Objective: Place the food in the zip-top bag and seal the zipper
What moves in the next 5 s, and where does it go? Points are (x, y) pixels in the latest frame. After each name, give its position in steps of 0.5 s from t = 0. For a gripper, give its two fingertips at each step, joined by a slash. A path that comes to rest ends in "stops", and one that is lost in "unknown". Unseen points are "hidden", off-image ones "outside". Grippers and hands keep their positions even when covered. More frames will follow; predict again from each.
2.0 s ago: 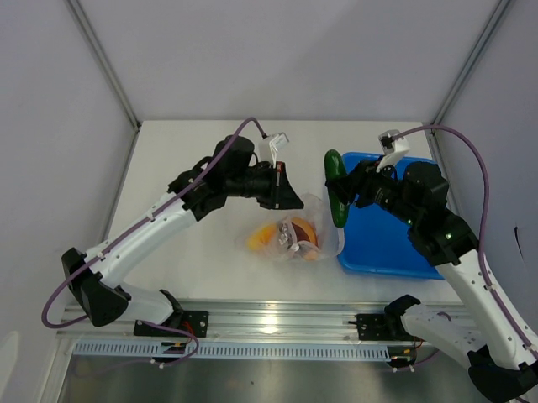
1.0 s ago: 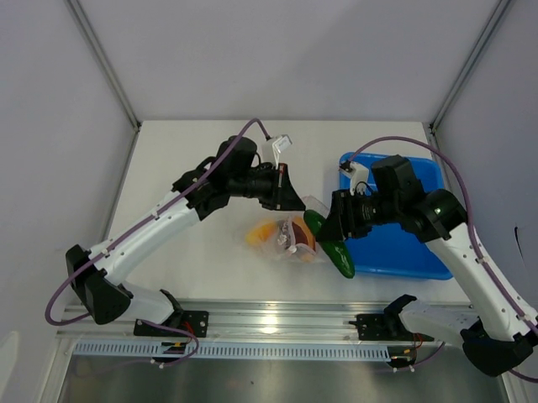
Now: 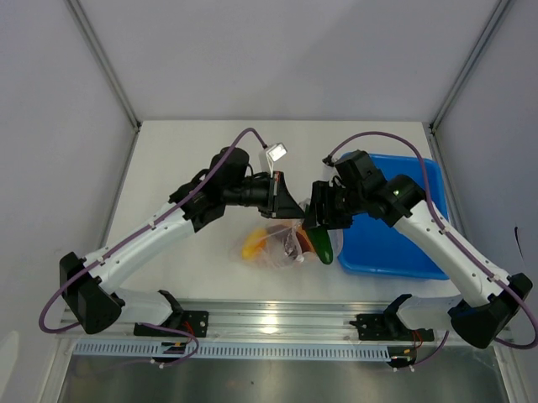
clear zip-top bag: (288, 236) (289, 238) (288, 237) (281, 235) (292, 233) (277, 230) (271, 224) (275, 219) stops
green cucumber: (319, 238) hidden hidden (282, 233) (288, 230) (268, 225) (248, 220) (250, 224) (253, 226) stops
yellow-orange mango: (255, 243) (255, 244) (251, 240) (249, 239) (257, 246) (244, 240) (227, 235) (236, 235) (238, 236) stops
orange and maroon food slice: (298, 242) (301, 243) (297, 243) (293, 242) (301, 242) (288, 236) (276, 230) (279, 221) stops
robot's left gripper: (305, 215)/(305, 215) (305, 216)/(305, 216) (301, 217)/(301, 217) (296, 216)/(296, 216) (297, 208)/(297, 208) (287, 216)/(287, 216) (298, 208)/(298, 208) (311, 197)/(311, 197) stops
robot's right gripper: (304, 227)/(318, 227) (301, 226)/(323, 227) (322, 217)/(341, 216) (331, 231)/(343, 230) (322, 230)/(331, 228) (297, 211)/(297, 211) (304, 180)/(321, 180) (317, 232)/(331, 232) (313, 234)/(322, 235) (316, 228)/(321, 229) (311, 225)/(312, 226)

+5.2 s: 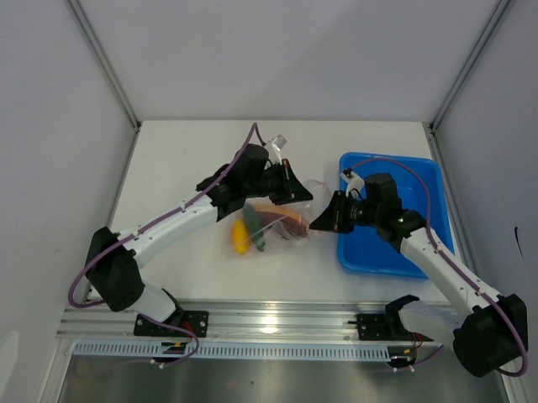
clear zip-top bag: (278, 219) (272, 202) (260, 205) (261, 211) (261, 213) (261, 211) (258, 205) (255, 205) (265, 212) (267, 217) (271, 219)
green cucumber: (254, 227) (251, 221) (250, 231) (249, 234) (249, 234) (248, 232) (247, 231) (250, 234) (270, 239) (274, 244) (276, 246)
yellow-orange mango: (240, 237) (243, 236) (255, 249) (252, 253) (251, 254) (252, 252) (255, 246) (266, 239) (287, 239) (291, 245) (292, 247)
orange and maroon food slice: (282, 221) (278, 208) (266, 210) (266, 212) (267, 212) (267, 209) (261, 211) (258, 221) (274, 228) (276, 233) (277, 235)
robot's left gripper: (312, 197)/(312, 197) (284, 187)/(298, 184) (216, 169)/(242, 165) (213, 164)/(239, 161) (244, 162)/(262, 163) (252, 163)/(259, 163) (234, 157)/(234, 157) (212, 173)/(212, 173) (193, 193)/(221, 193) (240, 182)/(256, 214) (276, 184)/(283, 225)
robot's right gripper: (311, 226)/(312, 226) (304, 204)/(305, 204) (279, 204)/(280, 203) (278, 215)/(279, 214) (280, 214)/(281, 212) (279, 213)/(280, 211) (290, 206)/(291, 205) (298, 191)/(299, 190) (299, 201)/(300, 199) (298, 214)/(299, 213) (297, 215)/(298, 214)

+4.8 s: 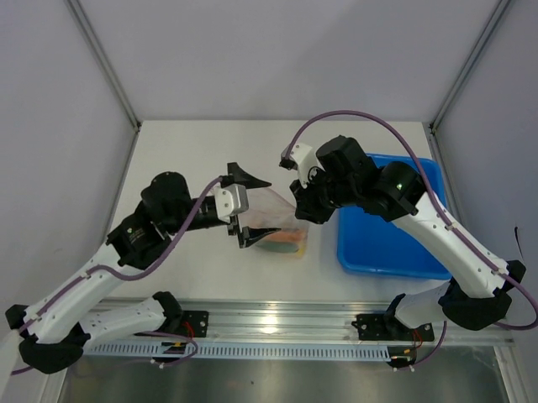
clear zip-top bag: (271, 219) (272, 220) (272, 223) (272, 226) (272, 228) (272, 230) (272, 232) (271, 233) (269, 233) stops
green cucumber: (276, 245) (276, 247) (276, 248) (275, 248) (275, 248) (274, 250) (274, 254) stops
yellow-orange mango: (292, 247) (292, 249) (292, 251) (291, 250) (292, 250) (293, 253) (293, 256) stops
robot's left gripper: (273, 186)/(281, 227) (295, 194)/(293, 231) (288, 205)/(288, 218) (281, 209)/(281, 209) (284, 211)/(284, 211) (283, 212)/(283, 212) (284, 215)/(284, 215) (283, 216)/(283, 216) (283, 206)/(286, 216) (296, 194)/(300, 212) (303, 197)/(305, 209)
robot's right gripper: (297, 214)/(298, 213) (296, 216)/(297, 214) (298, 217)/(298, 215) (300, 220)/(307, 210) (302, 226)/(305, 222) (296, 216)/(299, 213) (300, 212)/(303, 208) (298, 215)/(299, 214) (296, 214)/(296, 214) stops

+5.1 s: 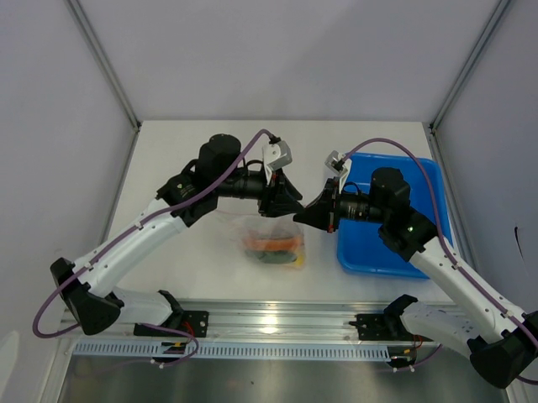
clear zip-top bag: (266, 234) (265, 233) (260, 228) (258, 228) (257, 228) (261, 224) (266, 223) (258, 227) (250, 232) (250, 235) (258, 231)
yellow-orange mango: (290, 258) (290, 257) (292, 251) (289, 254) (288, 253) (293, 248) (295, 247) (287, 253) (278, 253) (279, 254) (286, 253)
orange and maroon food slice: (272, 243) (274, 243) (274, 240) (271, 241) (270, 242) (274, 238) (277, 236) (268, 244) (260, 245) (261, 246) (269, 243)
robot's left gripper: (303, 199)/(305, 209) (302, 208)/(302, 208) (296, 207)/(296, 207) (294, 209)/(294, 209) (294, 209)/(294, 209) (292, 199)/(292, 199) (281, 198)/(281, 198) (256, 203)/(256, 203) (258, 213)/(258, 213) (259, 215)/(259, 215) (256, 208)/(256, 208)
robot's right gripper: (293, 217)/(293, 217) (294, 217)/(294, 217) (295, 214)/(295, 214) (292, 216)/(294, 213) (289, 217)/(289, 217) (297, 205)/(297, 205) (305, 196)/(305, 196) (309, 198)/(309, 198) (292, 200)/(301, 185) (271, 224)/(272, 216) (275, 200)/(275, 200)

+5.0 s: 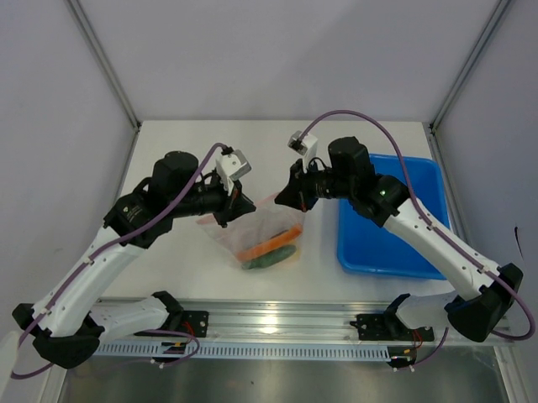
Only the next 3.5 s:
clear zip-top bag: (258, 231) (265, 223) (266, 220) (268, 214) (271, 199) (271, 194) (270, 200) (270, 200)
green cucumber: (270, 257) (277, 252) (277, 251) (276, 249) (271, 237) (269, 227) (266, 218) (266, 218)
yellow-orange mango: (287, 253) (290, 248) (291, 247) (290, 245) (287, 240) (284, 234) (280, 228) (280, 228)
orange and maroon food slice: (269, 243) (276, 238) (276, 238) (275, 235) (274, 222) (272, 215) stops
robot's left gripper: (255, 207)/(255, 207) (230, 200)/(230, 200) (211, 199)/(221, 204) (180, 179)/(214, 192) (200, 187)/(229, 206) (212, 194)/(237, 214) (214, 194)/(239, 214) (220, 201)/(244, 217)
robot's right gripper: (277, 198)/(277, 198) (293, 186)/(293, 186) (289, 187)/(289, 187) (289, 180)/(289, 180) (297, 164)/(297, 164) (290, 157)/(294, 157) (288, 159)/(306, 156) (305, 176)/(334, 172)

